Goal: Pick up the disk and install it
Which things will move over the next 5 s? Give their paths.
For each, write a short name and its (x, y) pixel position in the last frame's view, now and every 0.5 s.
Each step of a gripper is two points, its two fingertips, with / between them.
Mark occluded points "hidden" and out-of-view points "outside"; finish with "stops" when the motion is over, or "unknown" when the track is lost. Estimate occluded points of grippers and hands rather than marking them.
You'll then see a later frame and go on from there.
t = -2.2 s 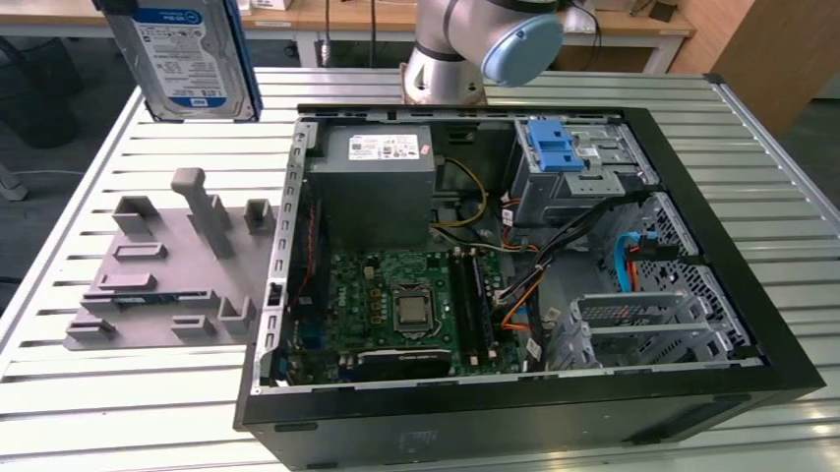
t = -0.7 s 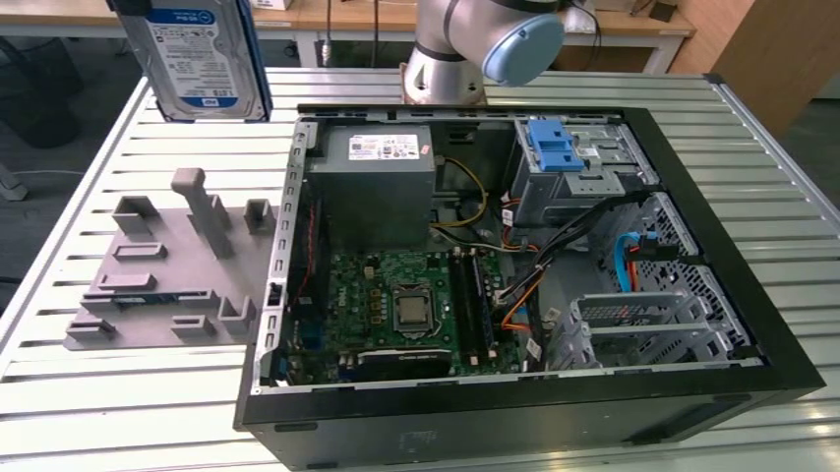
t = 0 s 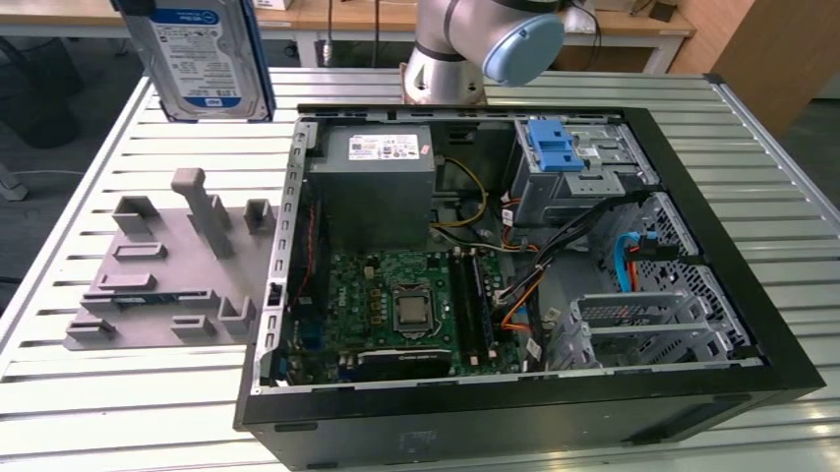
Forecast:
hard disk in blue caddy: (201, 47) (204, 47) (211, 47) (220, 47) (223, 47) (226, 47) (227, 47) (235, 47) (244, 47) stops
black robot gripper: (139, 13)/(144, 8) (142, 13)/(147, 8) (149, 13)/(155, 8) (160, 13)/(165, 8) (163, 13)/(168, 8) (166, 13)/(171, 8) (167, 13)/(173, 8) (177, 14)/(182, 9) (187, 14)/(192, 9) stops

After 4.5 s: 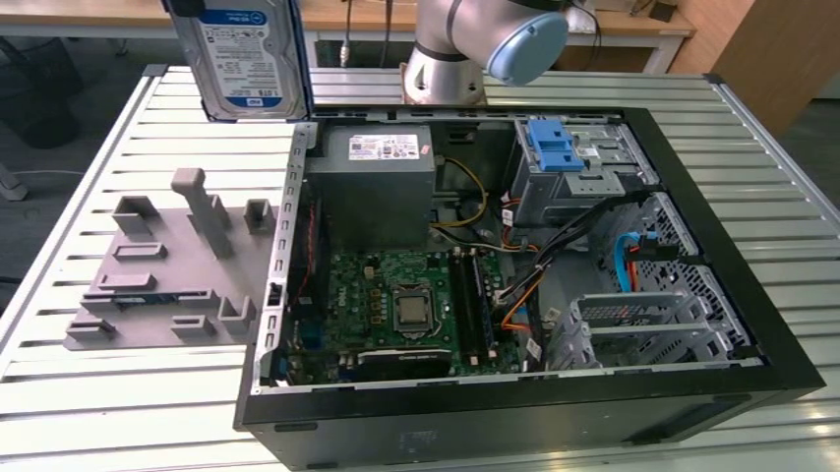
hard disk in blue caddy: (245, 47) (247, 47) (248, 47) (250, 47) (251, 47) (252, 48) (255, 49) (257, 51) (261, 52) (264, 52) (268, 53)
black robot gripper: (189, 14)/(194, 9) (191, 14)/(196, 9) (193, 14)/(197, 9) (195, 14)/(198, 9) (196, 14)/(199, 9) (197, 15)/(201, 10) (200, 17)/(204, 11) (202, 18)/(206, 13) (206, 19)/(210, 14) (210, 20)/(214, 14) (214, 20)/(218, 15)

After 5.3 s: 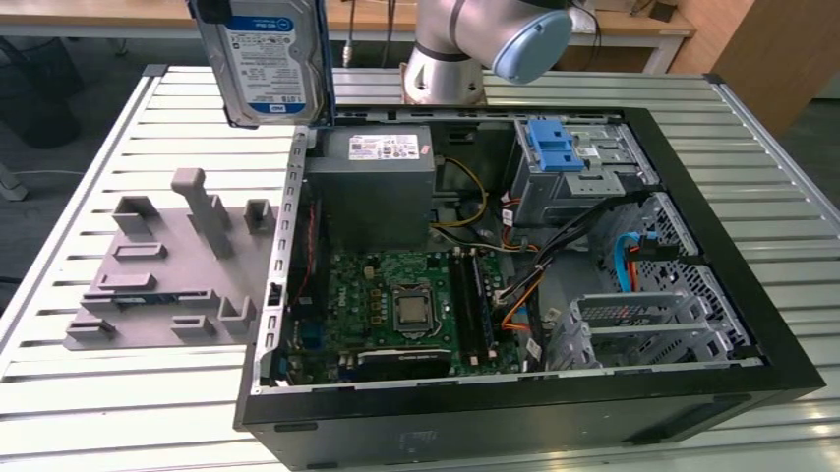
hard disk in blue caddy: (270, 54) (274, 54) (278, 54) (282, 55) (286, 55) (290, 55) (293, 55) (297, 55) (301, 55) (305, 56) (309, 56)
black robot gripper: (217, 21)/(220, 16) (221, 21)/(225, 16) (225, 22)/(229, 16) (229, 22)/(233, 17) (233, 22)/(237, 17) (237, 22)/(241, 17) (242, 23)/(246, 18) (247, 24)/(251, 18) (251, 24)/(255, 18) (256, 24)/(260, 19) (261, 25)/(264, 20)

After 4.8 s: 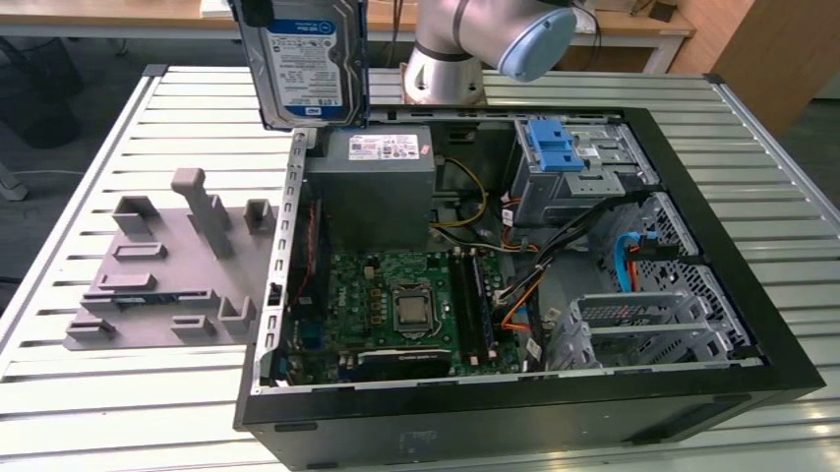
hard disk in blue caddy: (307, 56) (312, 56) (317, 56) (322, 56) (326, 56) (330, 57) (334, 57) (337, 57) (341, 58) stops
black robot gripper: (259, 25)/(262, 20) (263, 25)/(267, 20) (269, 25)/(272, 20) (275, 25)/(278, 20) (280, 26)/(283, 21) (284, 26)/(287, 21) (289, 26)/(291, 21) (293, 26)/(296, 21) (298, 26)/(300, 21) stops

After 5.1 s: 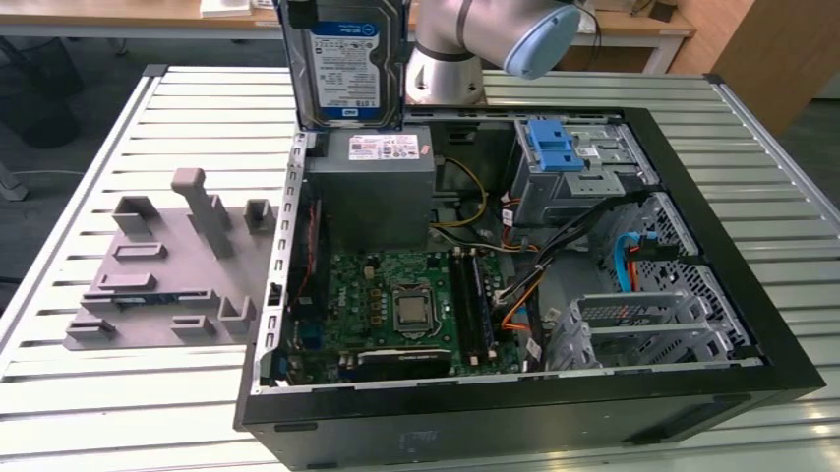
hard disk in blue caddy: (346, 58) (347, 59) (348, 62) (349, 67) (353, 70) (358, 73) (362, 76) (366, 79) (374, 81) (379, 85) (381, 93)
black robot gripper: (303, 26)/(306, 21) (304, 27)/(307, 22) (304, 31)/(307, 26) (304, 37)/(307, 31) (309, 40)/(311, 35) (314, 44)/(316, 38) (318, 48)/(320, 41) (323, 51)/(324, 45) (331, 53)/(332, 46) (336, 57)/(338, 50) (338, 65)/(339, 58)

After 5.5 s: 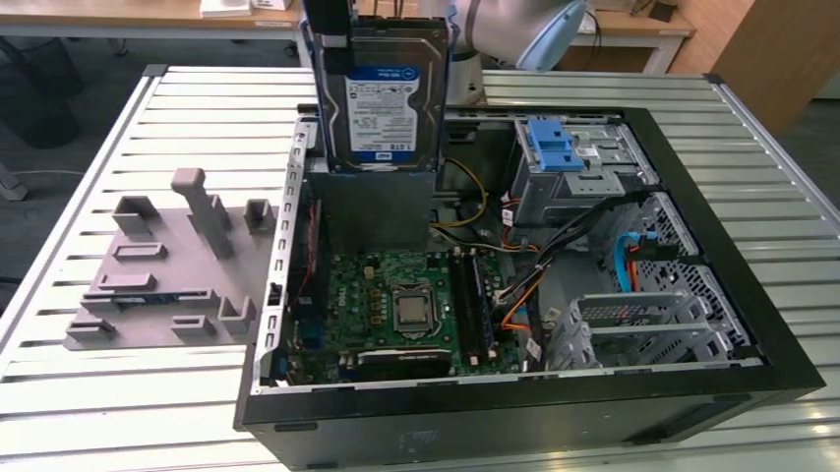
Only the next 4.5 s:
hard disk in blue caddy: (383, 100) (394, 103) (409, 104) (427, 104) (428, 109) (428, 114) (429, 118) (430, 122) stops
black robot gripper: (339, 73)/(340, 66) (350, 76)/(352, 68) (368, 77)/(369, 69) (388, 77)/(388, 69) (388, 84)/(388, 76) (388, 89)/(388, 81) (388, 93)/(388, 85) (389, 98)/(389, 90) stops

